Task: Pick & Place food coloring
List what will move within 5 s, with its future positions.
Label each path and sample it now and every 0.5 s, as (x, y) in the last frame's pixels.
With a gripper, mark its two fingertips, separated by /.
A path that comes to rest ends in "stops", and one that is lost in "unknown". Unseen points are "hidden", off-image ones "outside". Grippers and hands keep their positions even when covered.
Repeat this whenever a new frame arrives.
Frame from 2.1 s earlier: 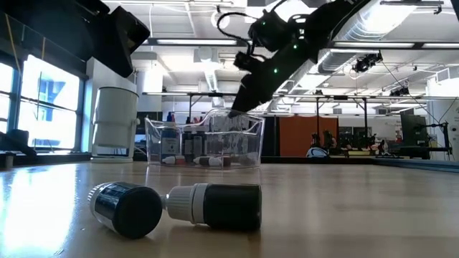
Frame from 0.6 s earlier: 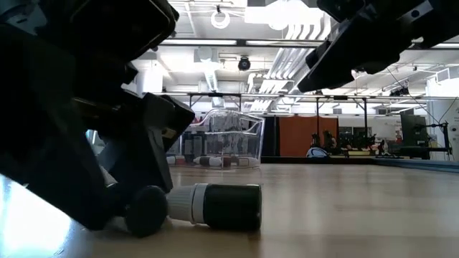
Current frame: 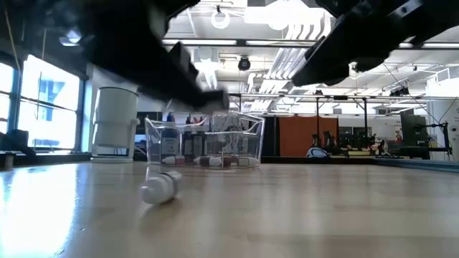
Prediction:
dark food coloring bottle with label and white cap: (209, 101) (207, 74) (197, 136) (190, 159) (189, 160) (189, 160) hidden hidden (189, 160) stops
dark food coloring bottle with white cap: (162, 187) (92, 186) (102, 186) (117, 186) (120, 186) (117, 186) (114, 185) (127, 161) (181, 42) (217, 126) (219, 138)
robot's left gripper: (210, 116)/(201, 110) (210, 75)/(214, 75) (205, 136)/(210, 135) (217, 113)/(225, 106) outside outside outside outside outside outside outside
robot's right gripper: (301, 76)/(293, 82) (295, 76)/(289, 81) (295, 76)/(288, 80) (286, 68)/(279, 73) (184, 105)/(170, 104) (128, 132)/(111, 127) (131, 202)/(118, 191) (123, 184)/(120, 181) (175, 49)/(177, 46) (207, 120)/(210, 120) (212, 129)/(214, 127)

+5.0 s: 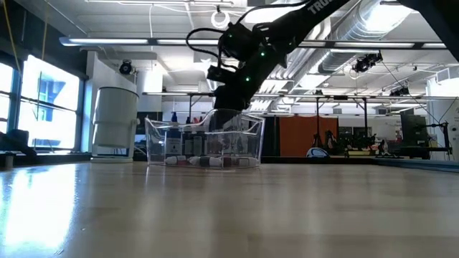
dark food coloring bottle with white cap: (219, 138) (222, 144) stops
robot's left gripper: outside outside outside outside outside (96, 38)/(77, 29) (101, 47)/(83, 38) stops
robot's right gripper: (212, 129)/(214, 127) (218, 127)/(222, 124) (294, 35)/(295, 36) (359, 32)/(352, 37) (389, 13)/(380, 20) (380, 36)/(371, 39) (380, 46)/(370, 51) stops

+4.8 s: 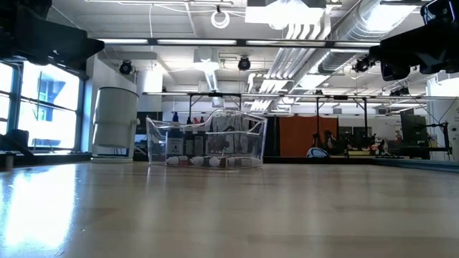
robot's left gripper: (101, 47)/(83, 39) (100, 47)/(81, 38) (113, 57)/(101, 50) stops

